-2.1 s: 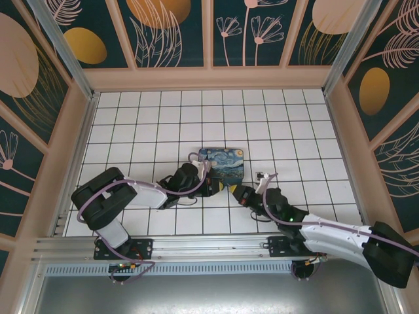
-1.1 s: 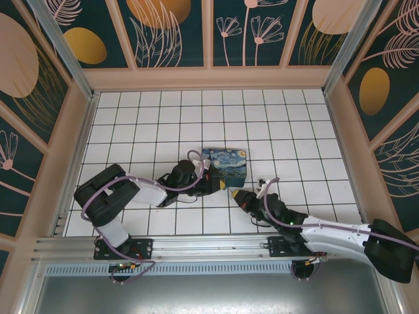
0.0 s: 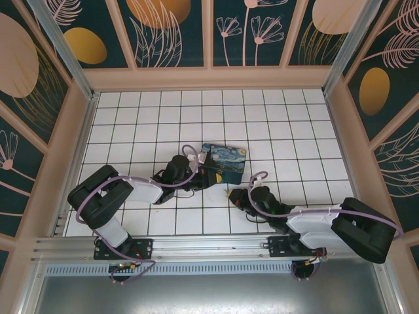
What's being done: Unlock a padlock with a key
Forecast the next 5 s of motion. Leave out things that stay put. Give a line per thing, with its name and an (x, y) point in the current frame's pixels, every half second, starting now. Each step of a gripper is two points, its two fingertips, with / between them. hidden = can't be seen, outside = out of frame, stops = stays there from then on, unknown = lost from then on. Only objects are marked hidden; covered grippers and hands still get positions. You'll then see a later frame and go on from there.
small silver key: (227, 192) (225, 186) (224, 185) (224, 184) (225, 184) (225, 184) (225, 184) (225, 184) (225, 184) stops
robot's right gripper: (229, 192)/(229, 192) (227, 187)/(227, 187) (227, 185)/(227, 185) (226, 184)/(226, 184) (227, 184)/(227, 184) (227, 184)/(227, 184) (227, 184)/(227, 184) (227, 184)/(227, 184) (227, 184)/(227, 184) (227, 183)/(227, 183) (230, 181)/(230, 181)

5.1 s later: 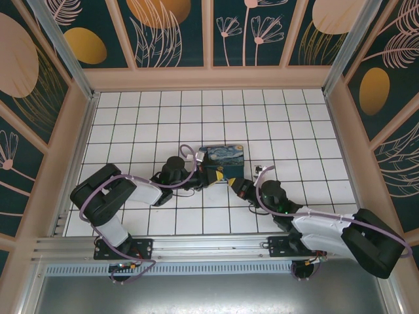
Starry Night tin box: (221, 163) (220, 162) (219, 161) (218, 159) (216, 156) (216, 157) (219, 161) stops
small blue padlock: (223, 179) (222, 178) (221, 177) (220, 174) (218, 172) (219, 173) (222, 179) (219, 183) (217, 181) (216, 180) hidden
small silver key: (227, 181) (226, 180) (225, 179) (222, 177) (220, 175) (221, 175) (227, 179) (231, 186) (231, 189) (224, 189) (219, 187)
robot's left gripper: (222, 177)/(223, 176) (221, 175)/(222, 175) (221, 175)/(221, 174) (218, 171)/(218, 171) (216, 169)/(217, 169) (220, 172)/(220, 172) (221, 179)/(221, 178) (217, 182)/(218, 181) (209, 183)/(218, 181) (210, 176)/(220, 175) (216, 177)/(220, 177)
robot's right gripper: (230, 179)/(230, 179) (230, 178)/(230, 178) (228, 177)/(228, 177) (224, 173)/(225, 173) (222, 170)/(222, 170) (223, 172)/(223, 172) (228, 175)/(228, 175) (232, 181)/(232, 181) (233, 185)/(233, 185) (223, 185)/(223, 185) (215, 183)/(215, 183)

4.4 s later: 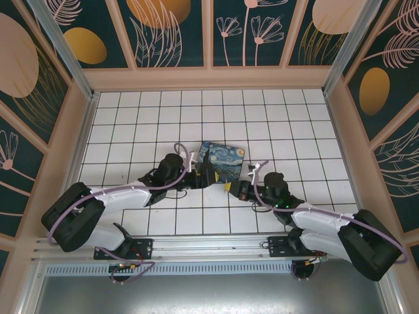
small silver key: (225, 190) (220, 188) (215, 186) (215, 186) (216, 183) (220, 176) (223, 168) (211, 160) (205, 160) stops
robot's left gripper: (208, 178)/(218, 176) (215, 178)/(220, 177) (218, 176)/(221, 176) (220, 175)/(220, 175) (220, 174)/(220, 174) (215, 163)/(216, 163) (207, 155)/(207, 155) (205, 153)/(206, 153) stops
robot's right gripper: (226, 185)/(226, 185) (216, 183)/(216, 183) (215, 183)/(215, 183) (215, 182)/(215, 182) (214, 181)/(217, 181) (227, 172)/(232, 173) (224, 166)/(229, 168) (212, 157)/(215, 158) (206, 157)/(208, 157) stops

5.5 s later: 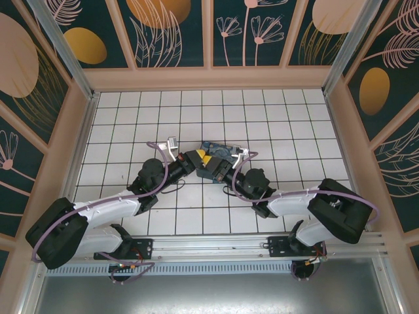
small silver key: (204, 159) (202, 159) (213, 166) (224, 166) (235, 166) (238, 167) stops
robot's left gripper: (204, 151)/(204, 151) (203, 151)/(203, 151) (197, 157)/(204, 153) (193, 172)/(208, 172) (201, 188)/(213, 192) (207, 180)/(217, 184) (211, 177)/(220, 181) (216, 176)/(224, 180) (220, 176)/(228, 180) (223, 176)/(231, 179) (225, 177)/(232, 179)
robot's right gripper: (205, 156)/(206, 157) (203, 156)/(203, 156) (215, 163)/(215, 163) (237, 160)/(237, 160) stops

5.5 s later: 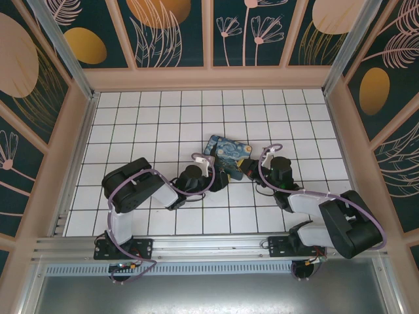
small silver key: (238, 164) (238, 164) (238, 164) (238, 164) (238, 164) (237, 164) (236, 164) (236, 169) (234, 186) (233, 187) (230, 191)
robot's left gripper: (224, 176)/(230, 176) (224, 175)/(228, 175) (224, 175)/(229, 175) (225, 175)/(230, 175) (225, 175)/(230, 174) (226, 172)/(231, 172) (229, 171)/(231, 171) (227, 172)/(229, 171) (221, 176)/(222, 176) (222, 176)/(223, 176) (218, 171)/(218, 170)
robot's right gripper: (239, 161)/(239, 161) (239, 161)/(239, 161) (239, 161)/(239, 161) (239, 161)/(239, 161) (239, 161)/(239, 161) (239, 161)/(239, 161) (238, 162)/(238, 162) (237, 157)/(237, 158) (235, 182)/(235, 182) (234, 183)/(234, 183) (232, 189)/(232, 189)

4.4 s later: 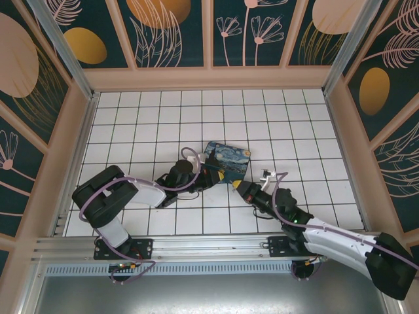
Starry Night tin box: (227, 163) (224, 160) (224, 162) (224, 162) (223, 161) (223, 161) (221, 159) (220, 158) (219, 156) (219, 157) (221, 160)
small blue padlock: (222, 179) (217, 173) (218, 174) (218, 174) (219, 175) (219, 175) (218, 173) (218, 171) (218, 170) (219, 172) (220, 175)
small silver key: (233, 186) (231, 192) (225, 185) (223, 182) (224, 181) (223, 180) (223, 178) (223, 176) (223, 174) (224, 172) (222, 189)
robot's left gripper: (222, 176)/(223, 176) (217, 171)/(218, 170) (218, 172)/(219, 171) (219, 172)/(219, 171) (219, 172)/(219, 171) (218, 172)/(219, 172) (218, 172)/(219, 171) (218, 169)/(218, 168) (218, 167)/(218, 166) (218, 168)/(219, 167) (221, 173)/(222, 172)
robot's right gripper: (234, 182)/(234, 182) (233, 189)/(233, 189) (227, 184)/(228, 184) (225, 181)/(225, 181) (226, 177)/(226, 177) (225, 177)/(225, 177) (225, 177)/(225, 177) (224, 173)/(224, 173) (224, 170)/(224, 170) (227, 167)/(227, 167) (222, 167)/(222, 167)

